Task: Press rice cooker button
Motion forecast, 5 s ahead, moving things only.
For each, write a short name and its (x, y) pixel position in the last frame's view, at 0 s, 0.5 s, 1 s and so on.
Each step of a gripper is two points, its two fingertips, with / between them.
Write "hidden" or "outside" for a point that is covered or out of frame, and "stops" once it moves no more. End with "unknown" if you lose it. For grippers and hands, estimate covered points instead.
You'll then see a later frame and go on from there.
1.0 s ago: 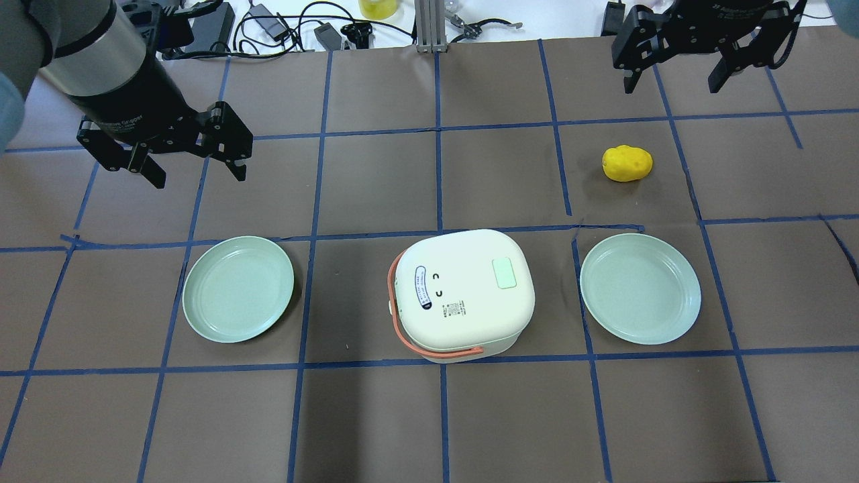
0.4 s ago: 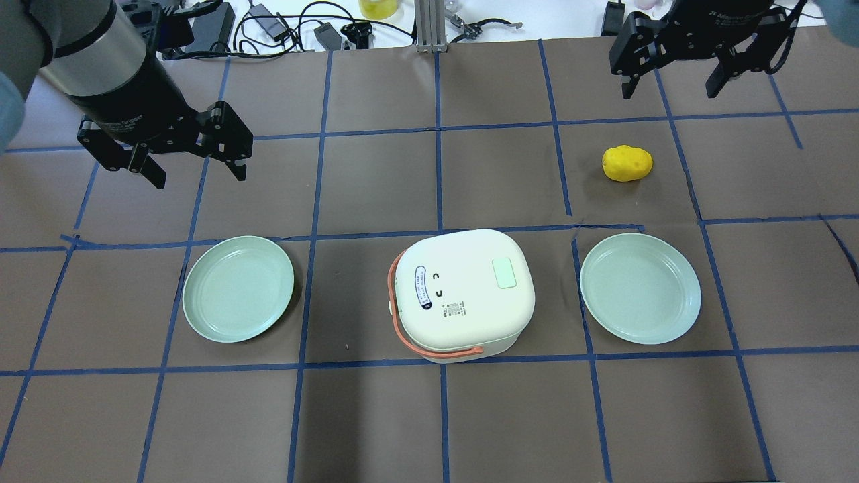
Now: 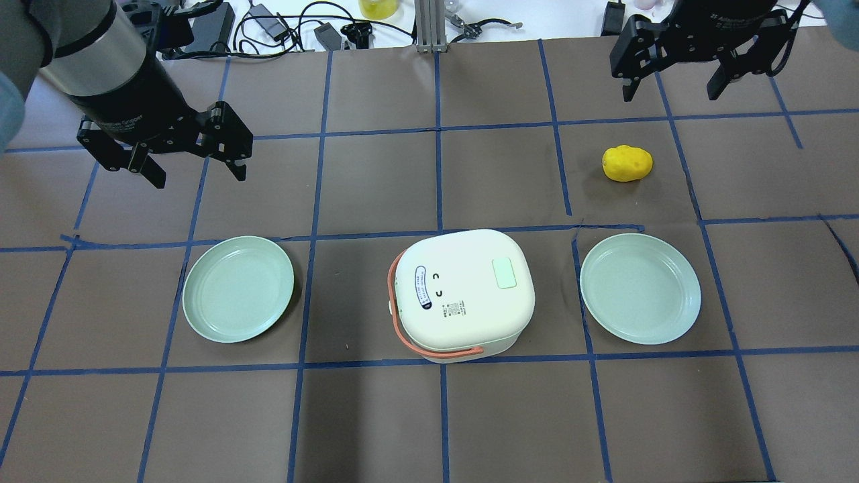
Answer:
robot's right gripper: (630, 94)/(709, 93) (630, 98)/(708, 96) (608, 152)/(677, 152) (550, 214)/(563, 214) (518, 254)/(518, 254) (509, 278)/(509, 278) (511, 272)/(511, 272) (532, 207)/(570, 205) (605, 125)/(682, 124) (640, 106)/(720, 104) (633, 107)/(713, 107)

